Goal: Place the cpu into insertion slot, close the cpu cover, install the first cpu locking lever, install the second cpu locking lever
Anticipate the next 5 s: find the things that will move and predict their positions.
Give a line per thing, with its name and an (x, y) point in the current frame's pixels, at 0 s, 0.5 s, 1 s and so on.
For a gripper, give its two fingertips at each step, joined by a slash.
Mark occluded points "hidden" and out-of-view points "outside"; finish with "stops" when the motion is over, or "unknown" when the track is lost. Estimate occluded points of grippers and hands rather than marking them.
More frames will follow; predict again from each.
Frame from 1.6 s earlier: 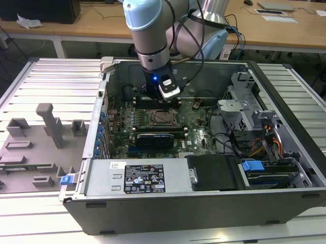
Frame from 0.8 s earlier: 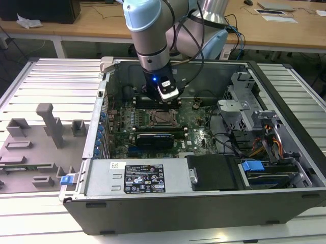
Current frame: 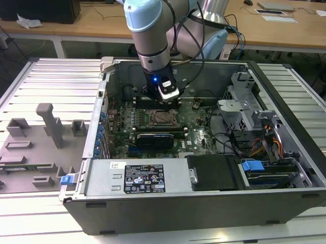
gripper: (168, 109)/(168, 109) (168, 109)/(168, 109) (168, 109)/(168, 109) (168, 108)/(168, 108) (169, 105)/(169, 105) (169, 110)/(168, 110) (166, 110)/(166, 110) (165, 111)/(165, 111) (165, 114)/(165, 114) stops

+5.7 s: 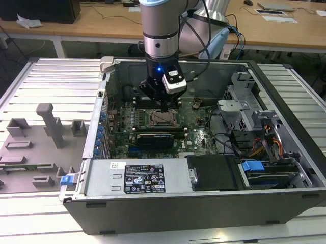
second metal CPU locking lever: (160, 118) (160, 118) (160, 118) (160, 118) (160, 118) (160, 119) (160, 119) (160, 120) (160, 122) (160, 124) (159, 125)
gripper: (165, 111)/(165, 111) (165, 111)/(165, 111) (165, 111)/(165, 111) (165, 111)/(165, 111) (165, 111)/(165, 111) (166, 114)/(166, 114) (165, 117)/(165, 117) (164, 118)/(164, 118) (162, 121)/(162, 121) (159, 123)/(159, 123) (157, 125)/(157, 125)

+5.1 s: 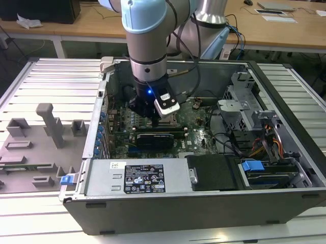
gripper: (157, 125)/(156, 125) (155, 125)/(154, 125) (152, 125)/(152, 125) (150, 125)/(150, 125) (150, 125)/(150, 125) (150, 125)/(149, 125) (150, 123)/(149, 123) (151, 120)/(151, 120) (158, 120)/(157, 120) (164, 120)/(164, 120) (166, 118)/(166, 118)

